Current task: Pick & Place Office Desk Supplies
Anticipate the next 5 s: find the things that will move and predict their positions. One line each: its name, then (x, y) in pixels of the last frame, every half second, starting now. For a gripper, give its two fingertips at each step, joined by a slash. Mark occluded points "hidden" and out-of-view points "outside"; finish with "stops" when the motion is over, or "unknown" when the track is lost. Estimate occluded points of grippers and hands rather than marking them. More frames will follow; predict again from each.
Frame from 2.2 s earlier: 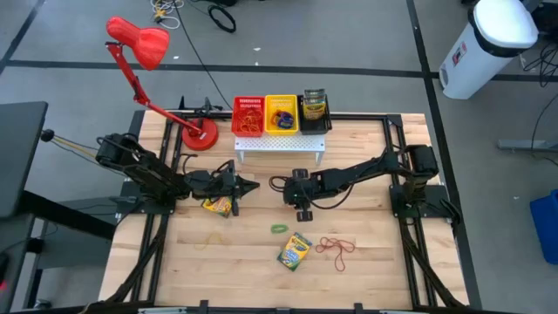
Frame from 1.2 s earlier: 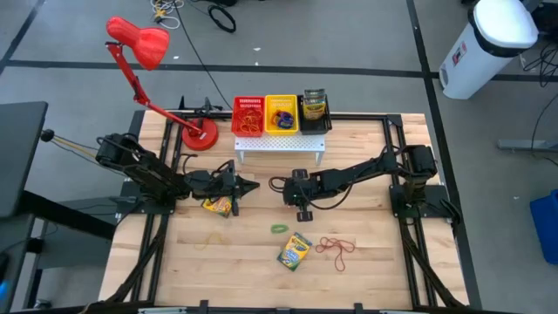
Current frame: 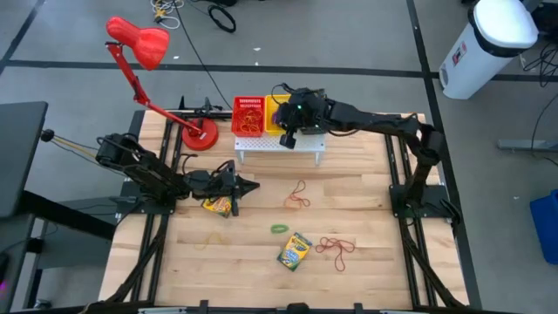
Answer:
long red rubber band: (299, 194) (299, 194) (299, 194) (299, 194) (299, 194) (299, 193) (297, 194) (294, 197) (288, 193) (269, 159) (248, 110)
robot's left gripper: (260, 185)/(260, 185) (260, 184)/(260, 185) (262, 184)/(262, 185) (269, 190)/(269, 190) (273, 192)/(273, 193) (276, 192)/(276, 193) (283, 188)/(284, 195) (294, 189)/(295, 201) (286, 188)/(286, 188) (265, 146)/(265, 146) (247, 92)/(247, 93)
robot's right gripper: (276, 123)/(276, 122) (276, 126)/(279, 119) (300, 159)/(300, 158) (308, 197)/(308, 196) (303, 207)/(306, 197) (305, 202)/(305, 201) (301, 193)/(301, 193) (295, 197)/(295, 197) (294, 194)/(294, 192) (291, 203)/(293, 193) (292, 204)/(292, 202)

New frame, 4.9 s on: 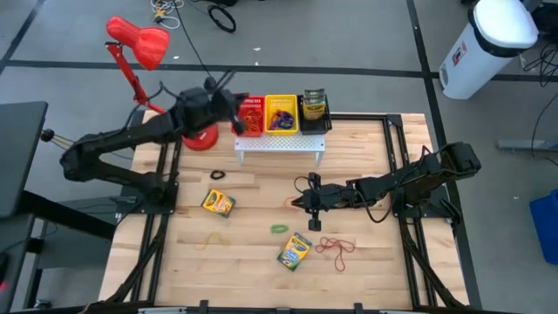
robot's left gripper: (248, 95)/(248, 95) (251, 98)/(251, 99) (247, 98)/(251, 104) (245, 109)/(248, 116) (254, 135)/(254, 145) (258, 192)/(258, 195) (257, 218)/(257, 221) stops
robot's right gripper: (292, 204)/(292, 202) (292, 204)/(292, 203) (292, 201)/(292, 201) (292, 200)/(292, 199) (293, 199)/(293, 198) (294, 203)/(294, 203) (313, 240)/(314, 236) (306, 243)/(308, 239) (305, 242)/(305, 242) (305, 235)/(305, 235) (312, 236)/(313, 233)

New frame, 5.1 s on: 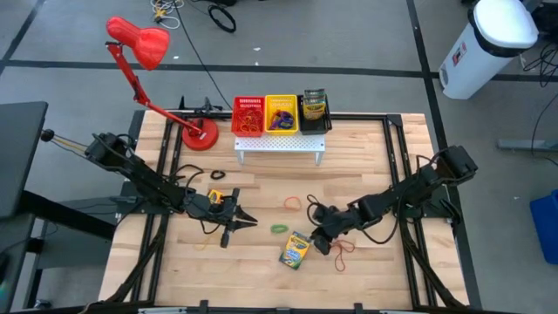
yellow and blue crayon box: (295, 250) (294, 251) (293, 252) (293, 252) (292, 253) (292, 254) (291, 251) (290, 242) (296, 235) (299, 233) (300, 231)
robot's left gripper: (258, 222)/(257, 225) (258, 222)/(257, 225) (275, 253)/(274, 256) (282, 270)/(282, 271) (282, 268)/(282, 269) (281, 268)/(281, 268) (281, 264)/(280, 267) (275, 256)/(271, 268) (268, 251)/(265, 262) (263, 250)/(262, 258) (266, 239)/(265, 246)
robot's right gripper: (310, 238)/(312, 234) (306, 241)/(308, 237) (303, 242)/(305, 238) (304, 244)/(306, 239) (303, 246)/(306, 240) (302, 248)/(304, 245) (302, 245)/(302, 245) (303, 235)/(303, 235) (307, 227)/(307, 227) (307, 231)/(307, 231) (309, 229)/(309, 227)

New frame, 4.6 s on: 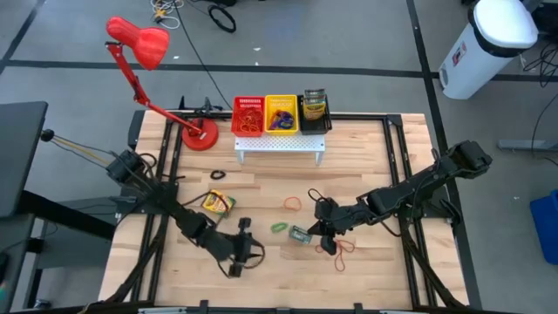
yellow and blue crayon box: (300, 235) (300, 230) (304, 222) (308, 215) (308, 215) (308, 215) (306, 209) (308, 170) (312, 127) (314, 115) (314, 116)
robot's left gripper: (264, 247)/(263, 255) (266, 239)/(265, 246) (266, 236)/(265, 244) (256, 231)/(256, 236) (259, 229)/(259, 235) (259, 230)/(258, 236) (260, 223)/(260, 229) (266, 205)/(266, 211) stops
robot's right gripper: (308, 232)/(308, 232) (308, 228)/(309, 225) (304, 221)/(309, 207) (317, 212)/(323, 196) (314, 207)/(318, 199) (314, 206)/(315, 203) (313, 202)/(313, 202) (311, 172)/(311, 172) (317, 118)/(317, 118) (316, 109)/(316, 109) (315, 112)/(315, 112)

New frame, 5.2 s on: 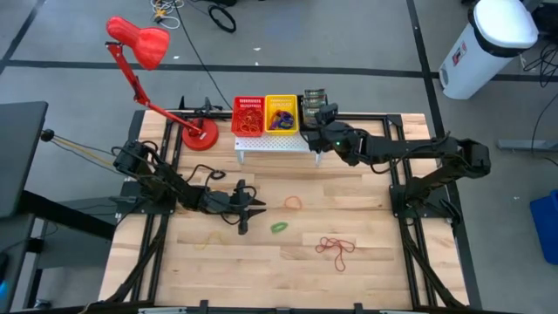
robot's right gripper: (316, 114)/(316, 114) (317, 114)/(317, 113) (317, 115)/(317, 111) (325, 109)/(328, 102) (328, 109)/(333, 101) (321, 105)/(324, 97) (323, 109)/(325, 103) (325, 105)/(326, 103) (323, 107)/(325, 100) (323, 105)/(324, 102) (322, 101)/(322, 100)

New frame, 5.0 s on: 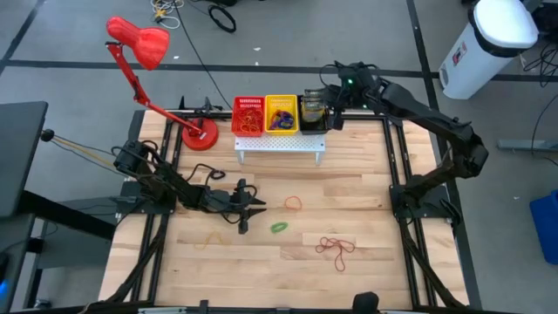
orange rubber band: (293, 203) (293, 203) (293, 203) (293, 203) (293, 203) (293, 203) (291, 196) (262, 140) (255, 119) stops
robot's left gripper: (266, 204)/(267, 210) (266, 204)/(266, 210) (266, 204)/(266, 210) (267, 200)/(267, 205) (275, 206)/(275, 206) (290, 204)/(289, 210) (288, 205)/(288, 205) (262, 138)/(262, 138) (251, 116)/(251, 117) (253, 128)/(255, 135) (230, 167)/(231, 168)
robot's right gripper: (322, 101)/(322, 100) (325, 103)/(325, 103) (323, 103)/(323, 103) (329, 104)/(332, 96) (324, 149)/(324, 149) (322, 158)/(322, 157) stops

